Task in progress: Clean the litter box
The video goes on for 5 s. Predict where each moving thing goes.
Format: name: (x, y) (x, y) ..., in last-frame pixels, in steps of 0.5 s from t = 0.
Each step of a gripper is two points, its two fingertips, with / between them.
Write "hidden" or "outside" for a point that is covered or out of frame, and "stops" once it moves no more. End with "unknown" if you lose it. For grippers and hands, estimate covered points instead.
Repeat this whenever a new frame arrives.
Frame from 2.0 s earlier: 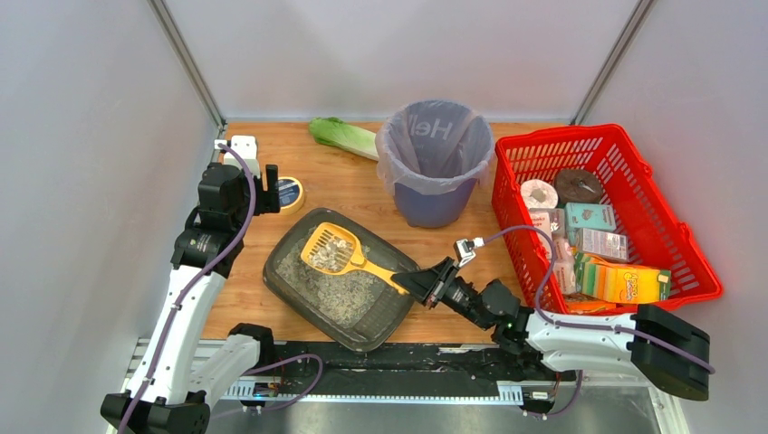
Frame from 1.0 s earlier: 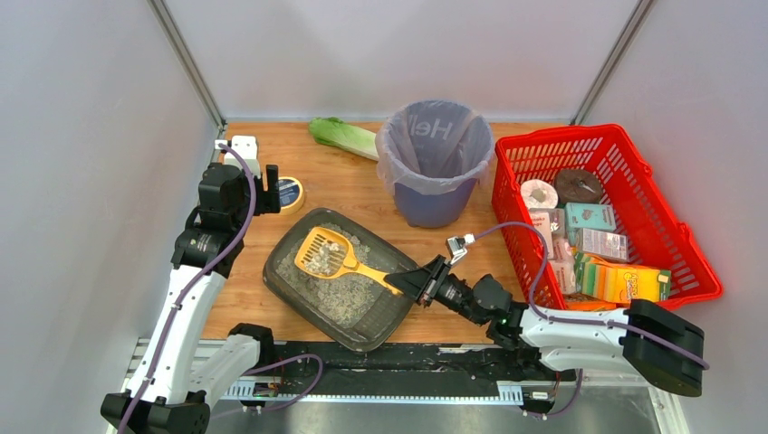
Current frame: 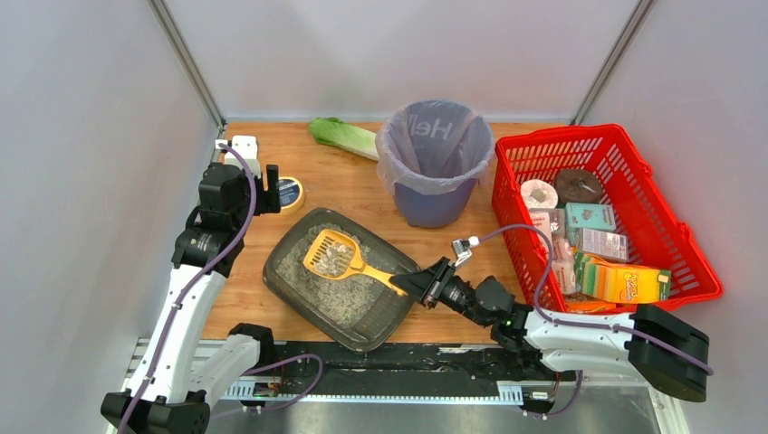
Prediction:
yellow slotted litter scoop: (343, 259) (342, 259) (340, 259) (341, 258) (347, 245) (345, 223) (350, 185) (378, 152) (438, 135) (461, 139) (455, 147)
robot's left gripper: (240, 185)/(274, 186) (240, 185)/(274, 186) (240, 185)/(274, 187) (241, 185)/(275, 187) (238, 184)/(272, 185) (227, 185)/(262, 183) (224, 185)/(260, 183) (224, 185)/(260, 183) (225, 185)/(261, 183) (227, 185)/(263, 183) (231, 184)/(267, 184)
robot's right gripper: (390, 279)/(390, 281) (387, 282)/(388, 283) (385, 278)/(386, 279) (387, 277)/(387, 278) (395, 269)/(395, 270) (397, 245)/(397, 246) (397, 208)/(397, 210) (429, 173)/(429, 175) (480, 167)/(481, 168) (488, 169)/(491, 170) (487, 178)/(491, 176)

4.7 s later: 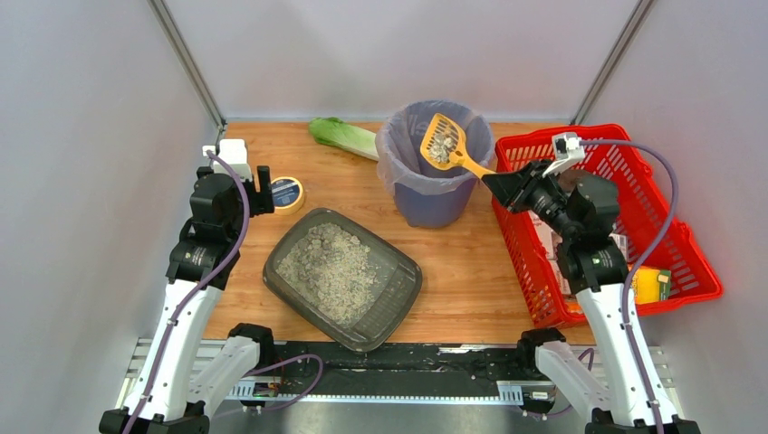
yellow slotted litter scoop: (451, 147) (458, 147) (465, 142) (471, 136) (470, 149) (456, 149) (433, 134) (369, 200) (350, 269) (362, 271) (354, 265)
robot's left gripper: (229, 184)/(265, 184) (233, 184)/(268, 184) (233, 184)/(268, 184) (233, 184)/(268, 184) (233, 184)/(268, 184) (233, 184)/(268, 184) (234, 184)/(269, 184) (245, 186)/(279, 188) (256, 205)/(288, 207) (271, 233)/(294, 235) (281, 237)/(291, 238)
robot's right gripper: (486, 175)/(490, 175) (491, 178)/(495, 176) (478, 185)/(483, 182) (485, 184)/(491, 182) (490, 188)/(496, 187) (481, 185)/(486, 183) (469, 182)/(473, 179) (416, 213)/(419, 212) (378, 267)/(382, 266) (388, 264)/(392, 265) (377, 262)/(381, 263)

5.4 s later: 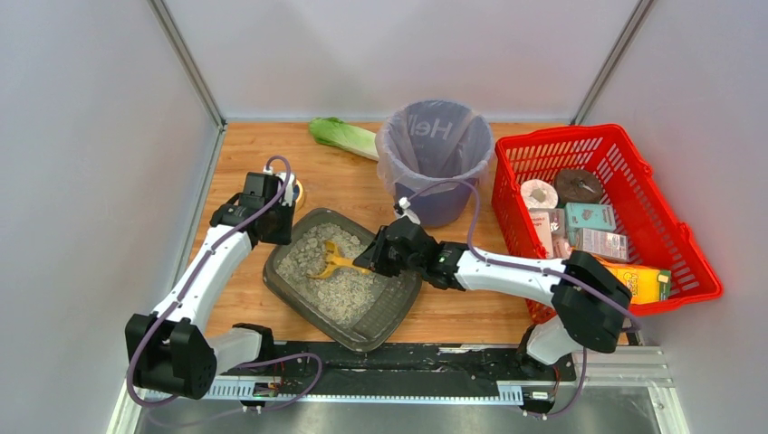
robot's left gripper: (282, 237)/(290, 238) (282, 237)/(290, 238) (274, 235)/(297, 238) (257, 226)/(286, 228) (253, 224)/(282, 226) stops
robot's right gripper: (356, 263)/(360, 264) (350, 266)/(353, 267) (361, 275)/(364, 277) (374, 283)/(377, 284) (384, 281)/(386, 282) (390, 284)/(391, 286) (394, 276)/(394, 277) stops

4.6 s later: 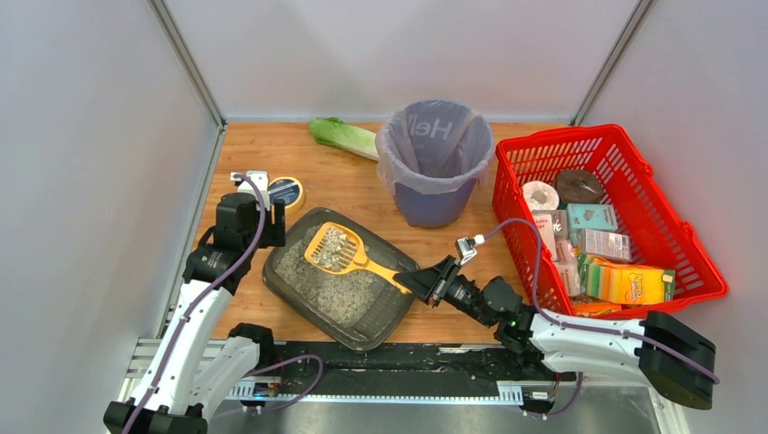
yellow slotted litter scoop: (344, 254) (343, 255) (343, 255) (342, 253) (344, 255) (346, 254) (344, 255) (340, 253) (345, 245) (349, 223) (369, 159)
robot's right gripper: (395, 275)/(395, 276) (393, 275)/(393, 277) (391, 275)/(391, 277) (390, 272)/(390, 274) (391, 274)/(391, 276) (393, 273)/(393, 275) (391, 273)/(392, 275) (391, 270)/(391, 272) (396, 270)/(396, 272) (402, 247)/(402, 248) (419, 189)/(419, 191)

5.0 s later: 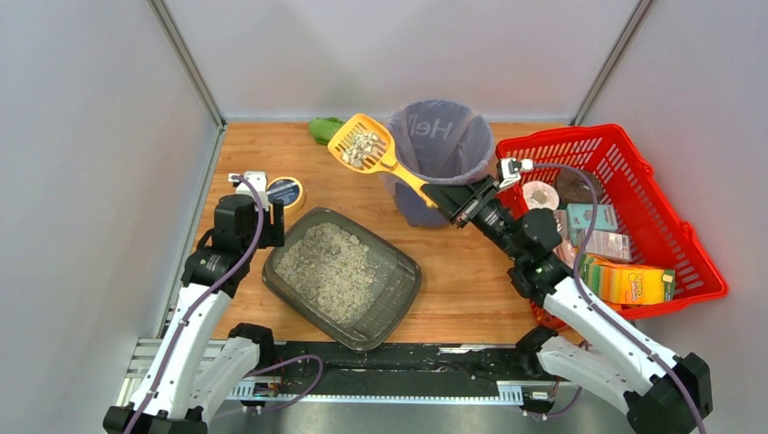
yellow slotted litter scoop: (372, 152) (429, 132) (456, 135) (460, 145) (449, 153) (469, 140) (462, 138) (443, 143) (361, 207) (357, 241) (357, 278)
robot's left gripper: (249, 224)/(279, 224) (250, 224)/(280, 225) (251, 224)/(281, 225) (252, 224)/(282, 225) (252, 224)/(282, 225) (252, 224)/(282, 225) (252, 224)/(282, 225) (254, 224)/(283, 226) (263, 230)/(291, 233) (268, 235)/(295, 238) (270, 237)/(295, 240)
robot's right gripper: (423, 186)/(422, 187) (469, 167)/(469, 169) (492, 171)/(496, 173) (491, 178)/(496, 178) (461, 188)/(466, 185) (488, 182)/(494, 179) (474, 194)/(479, 192) (472, 188)/(478, 185) (407, 228)/(410, 225) (397, 252)/(401, 250) (384, 281)/(388, 281)

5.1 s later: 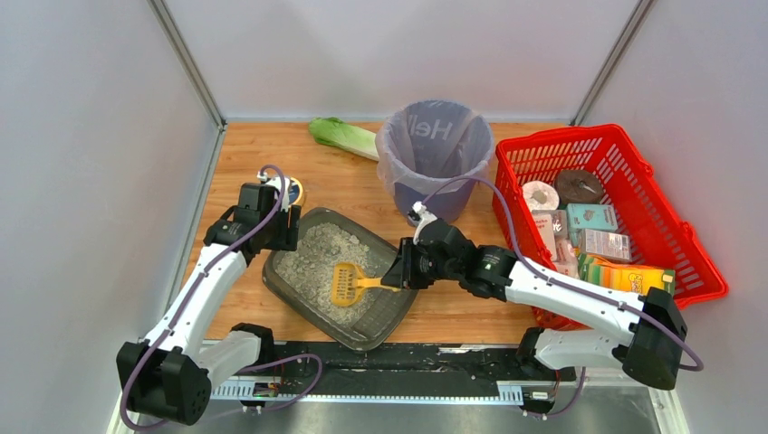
yellow slotted litter scoop: (356, 284) (366, 267) (357, 259) (343, 255) (332, 254) (330, 258) (339, 267) (353, 270) (358, 259) stops
robot's left gripper: (271, 237)/(295, 240) (270, 238)/(294, 241) (273, 241)/(292, 244) (275, 243)/(290, 246) (275, 244)/(290, 246) (273, 243)/(293, 246) (267, 235)/(292, 239) (269, 220)/(295, 224) (269, 213)/(295, 217) stops
robot's right gripper: (384, 280)/(388, 280) (390, 269)/(394, 270) (378, 262)/(382, 263) (364, 260)/(368, 262) (349, 262)/(352, 263) (354, 271)/(357, 271) (369, 278)/(372, 279) (391, 282)/(393, 284) (399, 274)/(400, 275) stops

